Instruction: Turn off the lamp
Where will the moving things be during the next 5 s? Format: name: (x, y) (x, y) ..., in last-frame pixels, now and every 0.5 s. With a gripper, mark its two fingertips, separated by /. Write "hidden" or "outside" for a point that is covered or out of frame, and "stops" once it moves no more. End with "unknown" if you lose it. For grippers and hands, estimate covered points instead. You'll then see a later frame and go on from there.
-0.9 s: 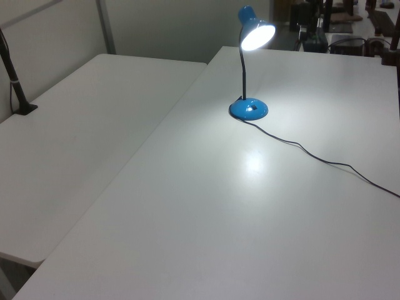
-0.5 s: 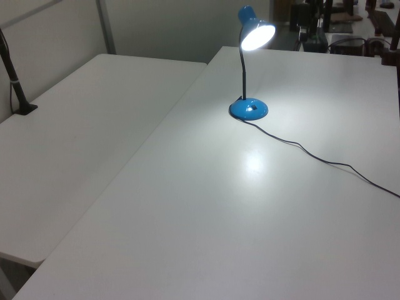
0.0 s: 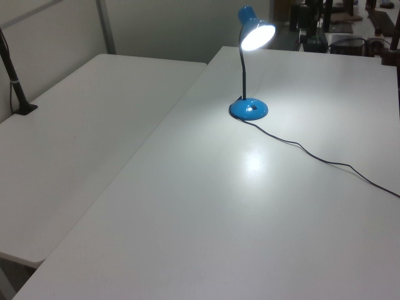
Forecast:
gripper: (312, 35)/(303, 43) (305, 42)/(302, 45) (293, 52)/(293, 52) (280, 68)/(280, 69) (272, 87)/(272, 87) (266, 94)/(266, 95) (263, 106)/(263, 106) (259, 108)/(259, 108) stops

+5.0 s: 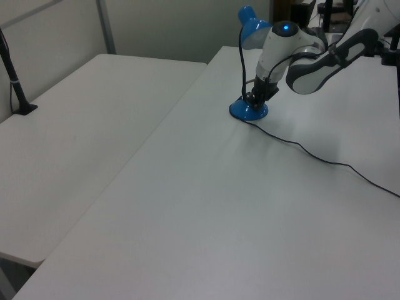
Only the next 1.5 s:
gripper: (256, 108)/(256, 108) (257, 109)/(257, 109) (264, 100)/(264, 100) (294, 78)/(293, 78)

